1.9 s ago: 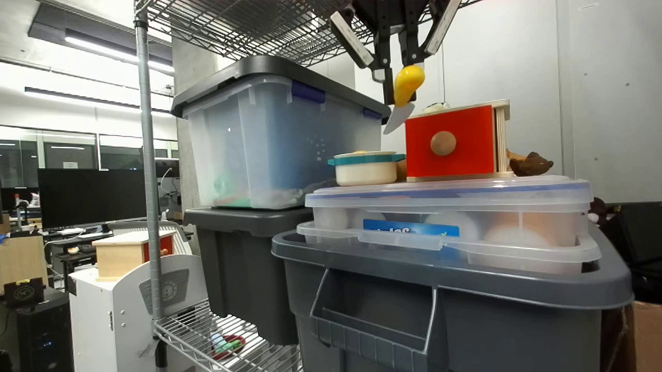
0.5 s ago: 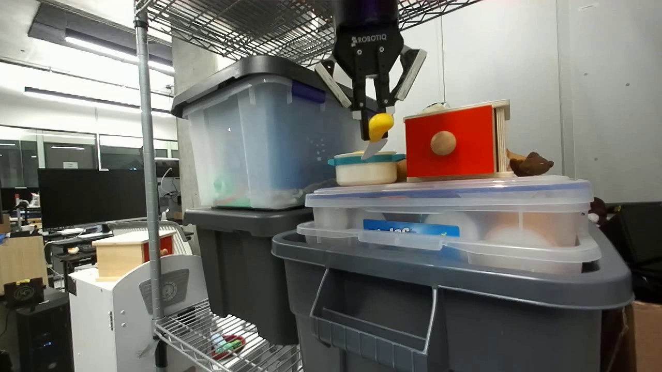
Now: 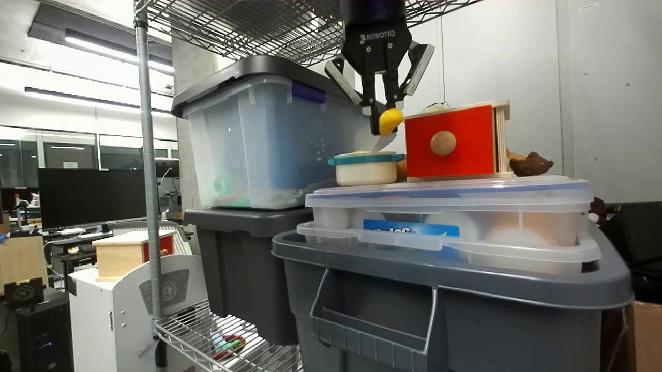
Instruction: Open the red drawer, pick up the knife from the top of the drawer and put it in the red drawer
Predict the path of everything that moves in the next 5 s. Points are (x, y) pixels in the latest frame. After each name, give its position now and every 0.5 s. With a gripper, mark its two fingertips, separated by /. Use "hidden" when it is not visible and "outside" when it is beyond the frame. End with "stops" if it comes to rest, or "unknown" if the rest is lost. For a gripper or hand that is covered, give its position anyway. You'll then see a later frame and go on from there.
toy knife with yellow handle: (388, 129) (396, 121) (403, 116) (408, 117) (408, 112) (412, 104) (419, 96) (429, 93) (440, 92) (448, 86) (455, 83)
gripper: (391, 133)/(378, 135) (399, 125)/(385, 127) (406, 120)/(393, 123) (412, 121)/(398, 124) (410, 120)/(397, 123) (409, 102)/(396, 105) (419, 98)/(405, 101) (434, 95)/(420, 99) (441, 98)/(426, 102) (450, 91)/(435, 95) (458, 89)/(442, 93)

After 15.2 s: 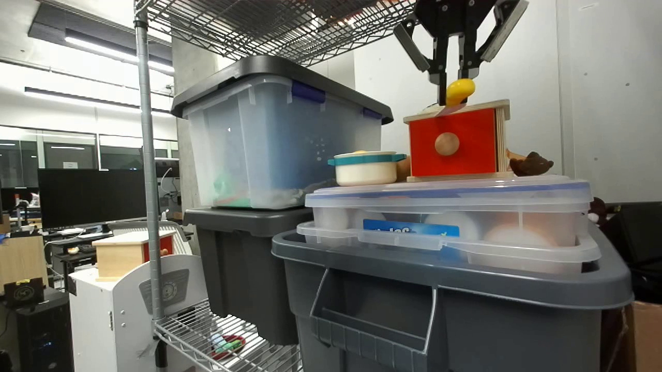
gripper: (459, 104)/(444, 106) (463, 109)/(447, 111) (465, 109)/(450, 111) (465, 106)/(450, 108) (462, 103)/(447, 105) (458, 104)/(443, 106) (458, 102)/(443, 103) (464, 105)/(449, 106) (467, 104)/(452, 106) (475, 100)/(448, 103) (497, 89)/(431, 97)

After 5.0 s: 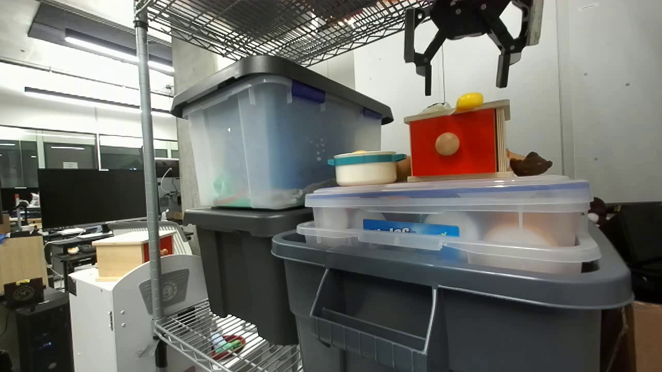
gripper: (497, 89)/(431, 97) (497, 85)/(425, 92) (478, 91)/(408, 94) (471, 89)/(401, 91) (453, 88)/(384, 90) (437, 88)/(369, 89) (421, 108)/(353, 105) (416, 108)/(347, 104) (396, 96)/(325, 92) (361, 89)/(292, 86) (343, 77)/(273, 80)

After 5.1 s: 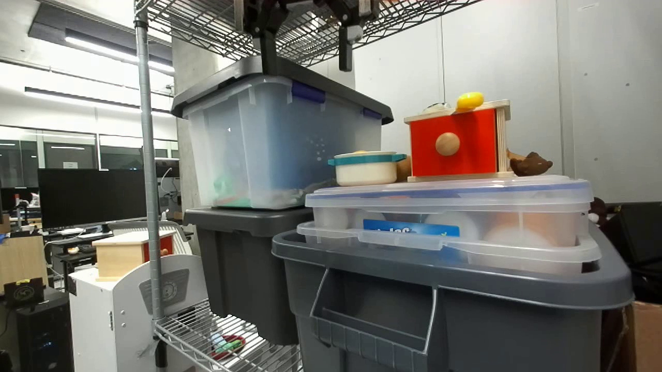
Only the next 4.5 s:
gripper: (343, 72)/(273, 77) (343, 73)/(274, 85) (313, 115)/(249, 120) (292, 146)/(231, 149) (275, 177)/(216, 175) (296, 184)/(238, 190) (296, 190)/(238, 195) stops

